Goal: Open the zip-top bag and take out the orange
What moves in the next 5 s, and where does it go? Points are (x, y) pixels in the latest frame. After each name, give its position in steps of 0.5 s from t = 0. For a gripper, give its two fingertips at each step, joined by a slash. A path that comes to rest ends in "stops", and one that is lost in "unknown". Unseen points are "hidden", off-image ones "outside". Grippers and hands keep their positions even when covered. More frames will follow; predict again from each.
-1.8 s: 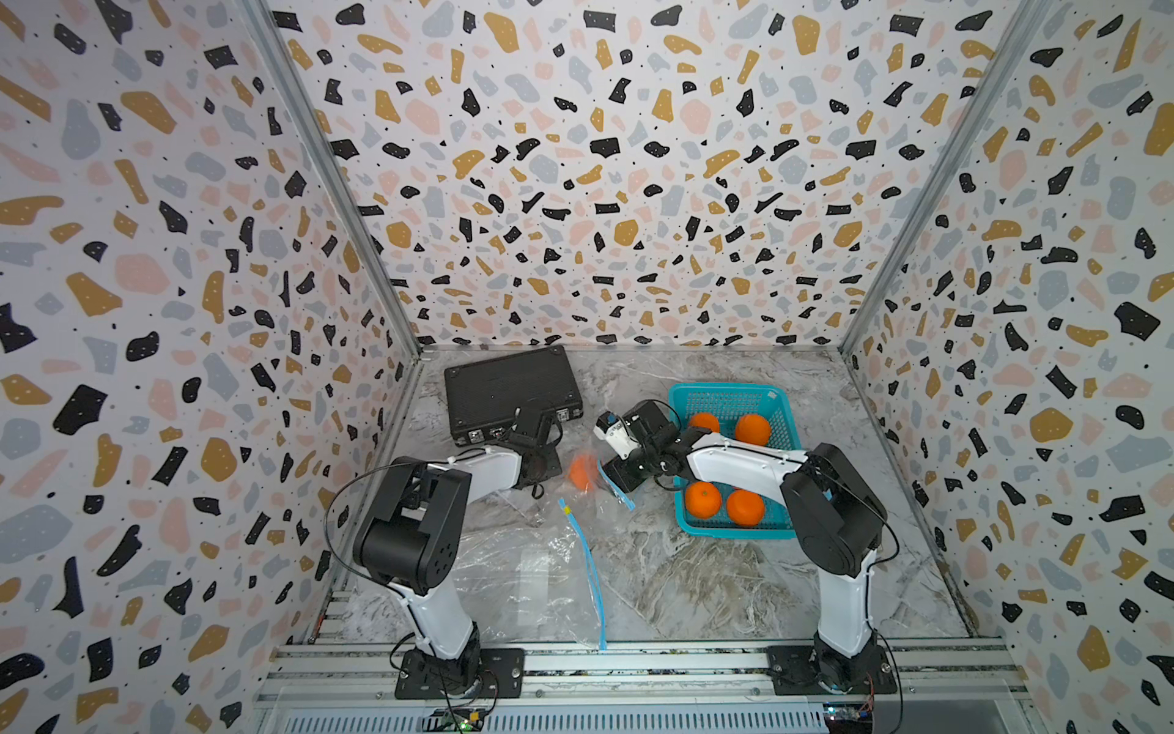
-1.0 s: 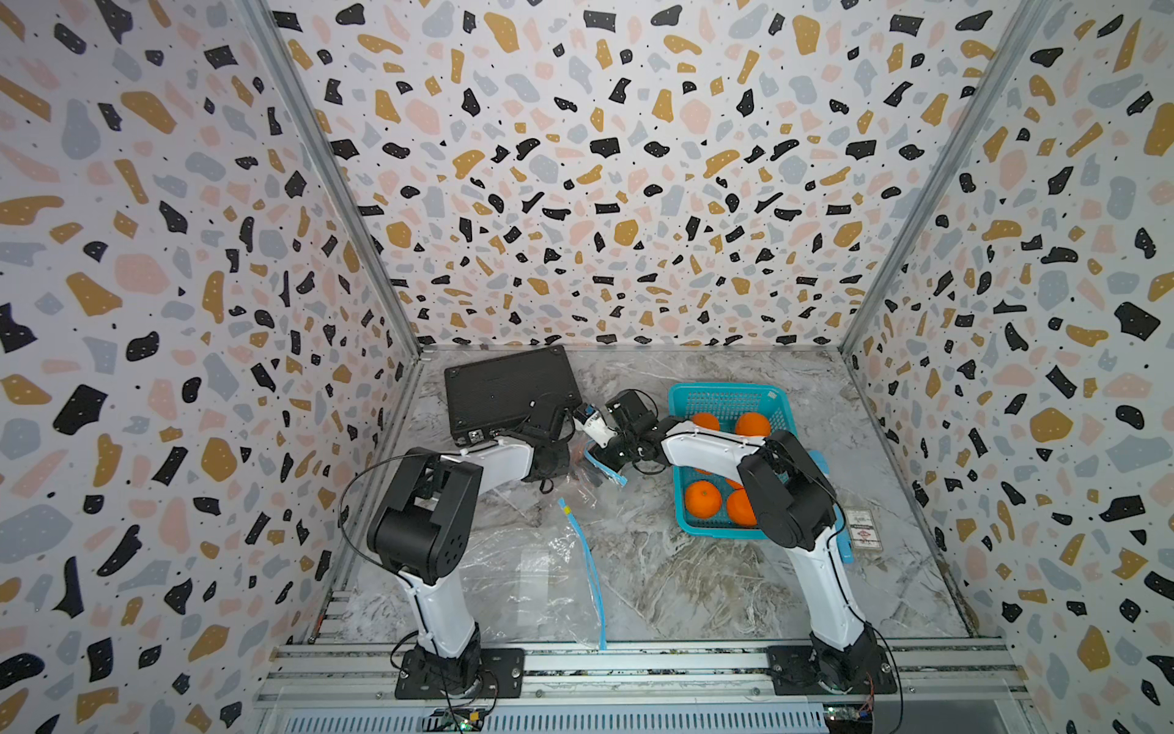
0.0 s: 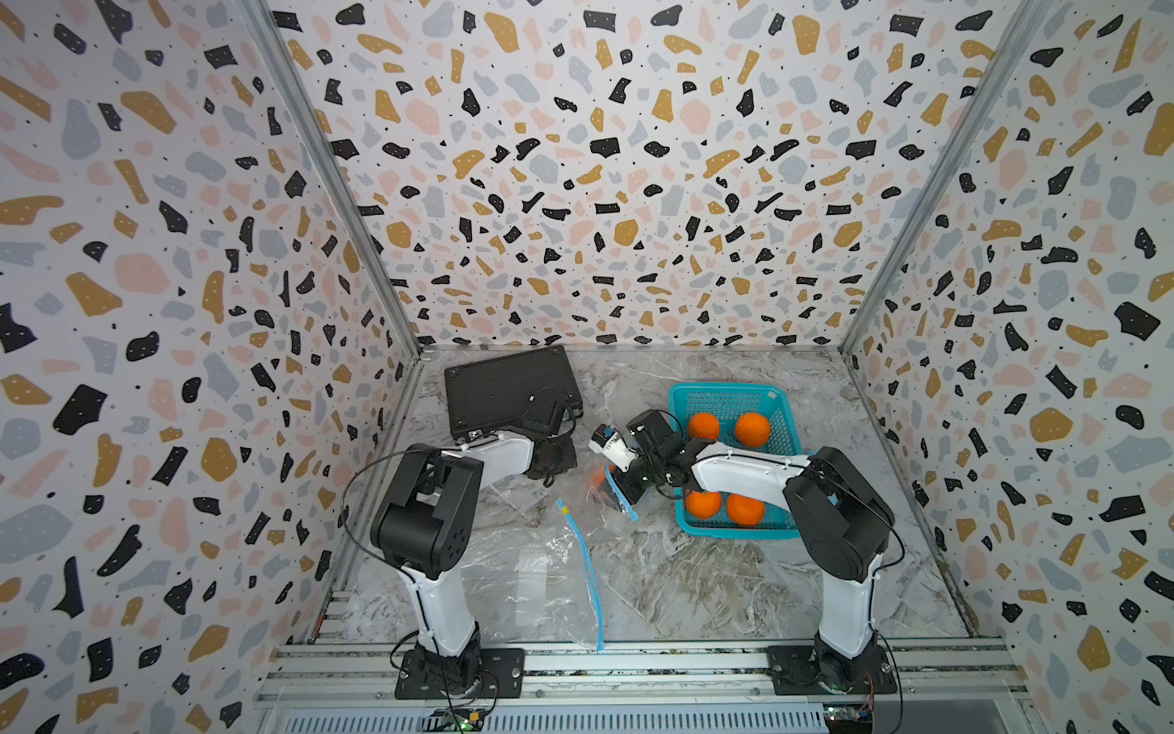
orange: (600, 483) (593, 477) (588, 477) (586, 480) (594, 488) (610, 479) (650, 449) (697, 425) stops
orange: (703, 428) (703, 428) (703, 428) (703, 428) (703, 428) hidden hidden hidden (727, 434) stops
robot's left gripper: (560, 462)/(561, 462) (542, 460)/(549, 458) (520, 443)/(554, 432) (571, 459)/(580, 456) (573, 473)/(574, 472) (572, 471)/(573, 471) (567, 470)/(569, 469) (556, 458)/(591, 446) (554, 457)/(594, 443) (555, 460)/(595, 446) (541, 459)/(583, 445)
robot's right gripper: (596, 496)/(616, 473) (607, 486)/(630, 464) (598, 475)/(615, 460) (584, 482)/(604, 466) (576, 484)/(594, 470) (595, 488)/(616, 472) (615, 451)/(640, 435) (707, 409)/(739, 405) (714, 417)/(745, 415) (707, 424)/(739, 423) (698, 422)/(739, 419)

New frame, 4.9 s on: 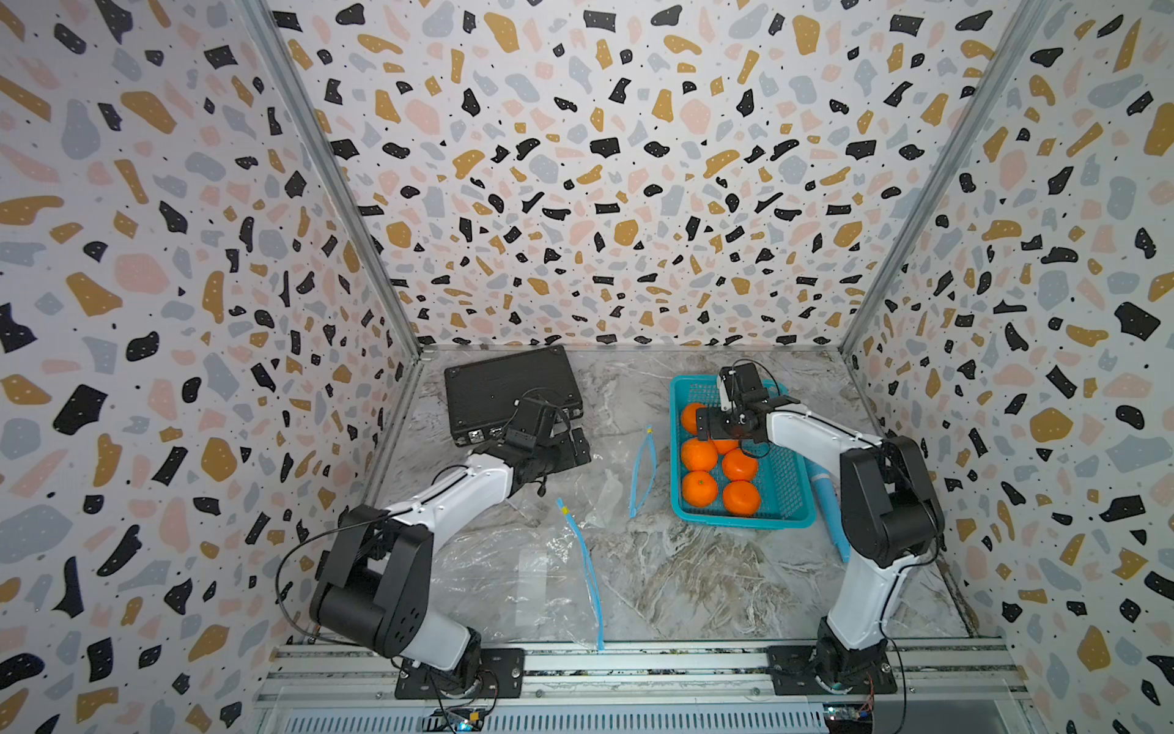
clear zip-top bag: (600, 470) (592, 471) (574, 472) (564, 475) (558, 475) stops
robot's left gripper: (546, 460)/(588, 447) (524, 460)/(567, 446) (527, 473)/(563, 461) (524, 463)/(526, 462) (475, 490)/(514, 466) (491, 465)/(528, 443) (516, 485)/(551, 464) (485, 486)/(521, 459) (445, 462)/(489, 435) (422, 475)/(474, 454) (429, 477)/(479, 460)
robot's right gripper: (699, 426)/(740, 424) (594, 425)/(635, 404) (595, 472)/(632, 451) (601, 490)/(637, 466) (605, 495)/(639, 469) (596, 480)/(630, 456) (579, 476)/(612, 452) (590, 475)/(624, 449) (730, 405)/(782, 393) (829, 462)/(879, 480) (813, 458)/(858, 475)

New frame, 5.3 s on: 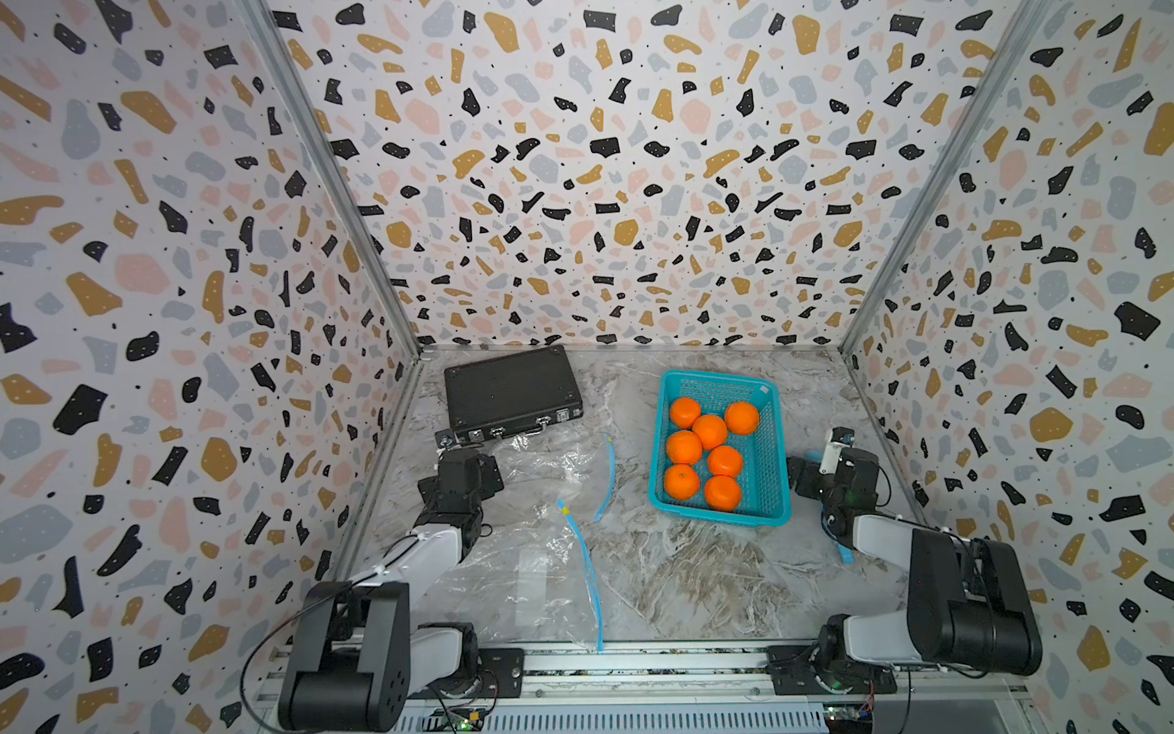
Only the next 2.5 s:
black case: (514, 393) (514, 393) (514, 393) (523, 372) stops
robot's left gripper: (436, 480)/(483, 464) (449, 464)/(496, 455) (459, 456)/(506, 452) (496, 428)/(536, 436) (466, 483)/(511, 481) (465, 454)/(511, 453)

